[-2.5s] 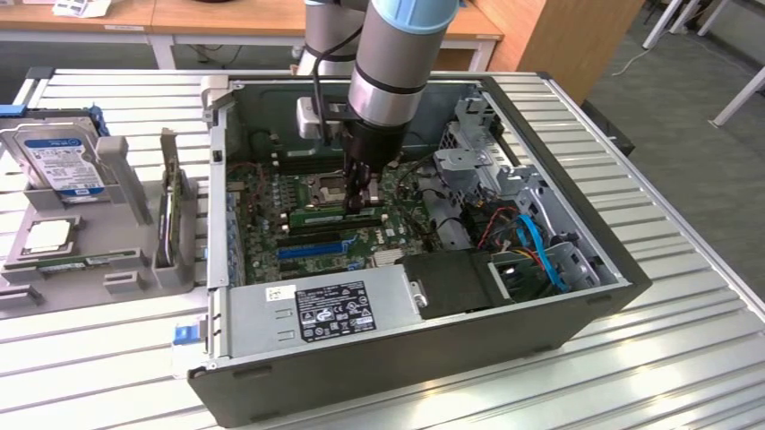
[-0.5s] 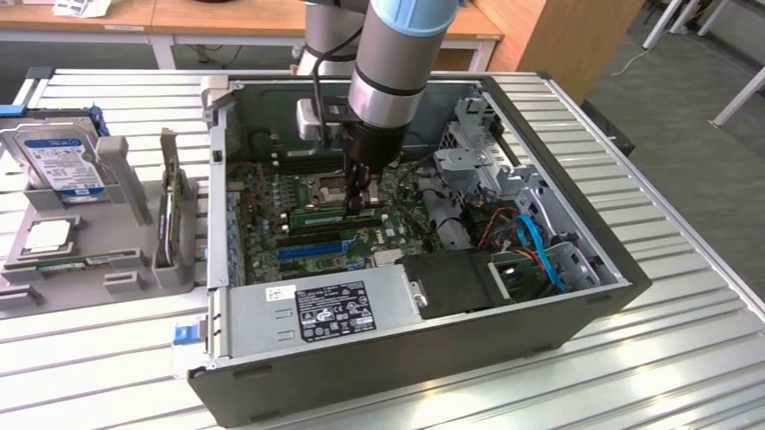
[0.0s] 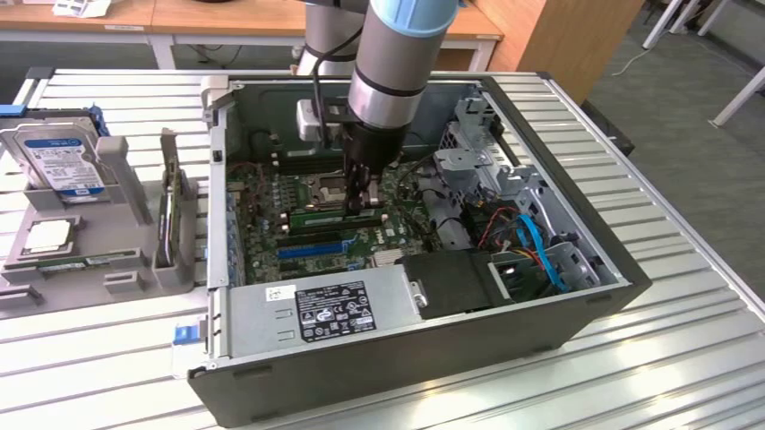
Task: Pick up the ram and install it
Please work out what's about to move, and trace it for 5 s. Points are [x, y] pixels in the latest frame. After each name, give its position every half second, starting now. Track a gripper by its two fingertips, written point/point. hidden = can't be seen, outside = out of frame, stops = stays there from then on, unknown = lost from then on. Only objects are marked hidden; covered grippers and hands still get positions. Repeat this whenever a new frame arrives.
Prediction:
black robot gripper: [353, 216]/[351, 213] [353, 216]/[351, 213] [353, 216]/[351, 213] [353, 216]/[351, 213] [353, 218]/[351, 211] [353, 219]/[351, 210] [353, 219]/[351, 208] [353, 216]/[351, 204] [354, 213]/[351, 201] [354, 208]/[352, 196] [355, 203]/[353, 191]

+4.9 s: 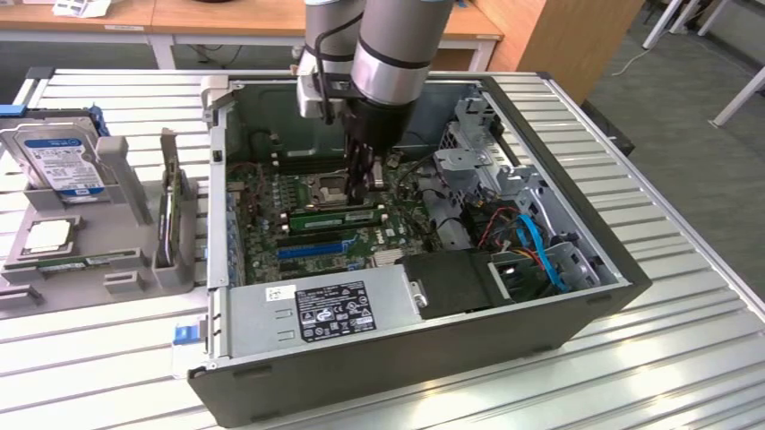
black robot gripper: [355, 204]/[353, 192] [356, 199]/[354, 187] [356, 194]/[354, 182] [357, 190]/[355, 178] [357, 189]/[355, 177] [359, 186]/[357, 174] [361, 183]/[358, 171] [361, 180]/[359, 168] [362, 177]/[359, 165] [362, 173]/[359, 161] [362, 170]/[360, 158]

